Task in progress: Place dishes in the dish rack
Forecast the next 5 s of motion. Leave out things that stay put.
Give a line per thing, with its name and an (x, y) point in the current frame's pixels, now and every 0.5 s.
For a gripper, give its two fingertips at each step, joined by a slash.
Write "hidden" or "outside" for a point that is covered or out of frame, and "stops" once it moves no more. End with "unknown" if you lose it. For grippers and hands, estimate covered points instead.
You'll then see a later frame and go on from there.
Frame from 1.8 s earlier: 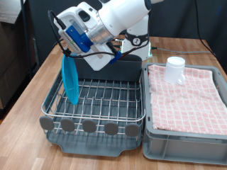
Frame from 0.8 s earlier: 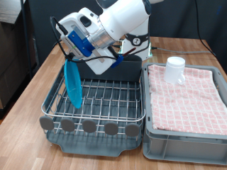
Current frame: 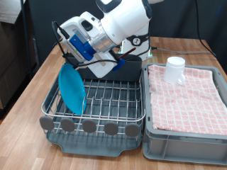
gripper: (65, 60)/(71, 66) (62, 55)/(80, 71) (62, 45)/(84, 61) (64, 33)/(89, 46) (70, 28)/(96, 41) (105, 34)/(132, 41) (120, 37)/(146, 44) (139, 36)/(165, 40) (168, 35)/(192, 38) (173, 35)/(198, 37) (174, 39)/(198, 40)

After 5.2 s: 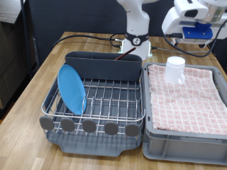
white mug: (175, 70) (175, 70) (175, 70) (175, 70) (175, 70) (175, 70) (175, 70) (175, 70) (175, 67) (175, 61) (174, 59)
gripper: (174, 46)/(198, 47) (175, 59)/(197, 59) (177, 63)/(198, 62) (180, 69)/(201, 67) (180, 76)/(200, 73) (178, 78)/(196, 75) (172, 79)/(190, 77) (176, 79)/(184, 78) (180, 76)/(182, 76) (183, 68)/(184, 68) (178, 61)/(180, 61)

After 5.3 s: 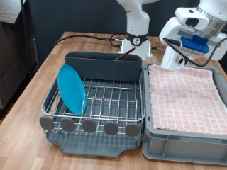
white mug: (173, 58) (170, 68) (164, 70) (158, 74) (153, 78) (148, 86) (143, 99) (139, 112) (136, 122) (134, 129) (132, 136)
gripper: (179, 63)/(181, 64) (174, 71)/(177, 72) (167, 73)/(170, 74) (160, 77)/(163, 78) (154, 79)/(157, 80) (149, 91)/(151, 91) (142, 104)/(145, 105) (139, 118)/(142, 119) (138, 126)/(141, 127) (132, 130)/(145, 132) (127, 123)/(155, 128)

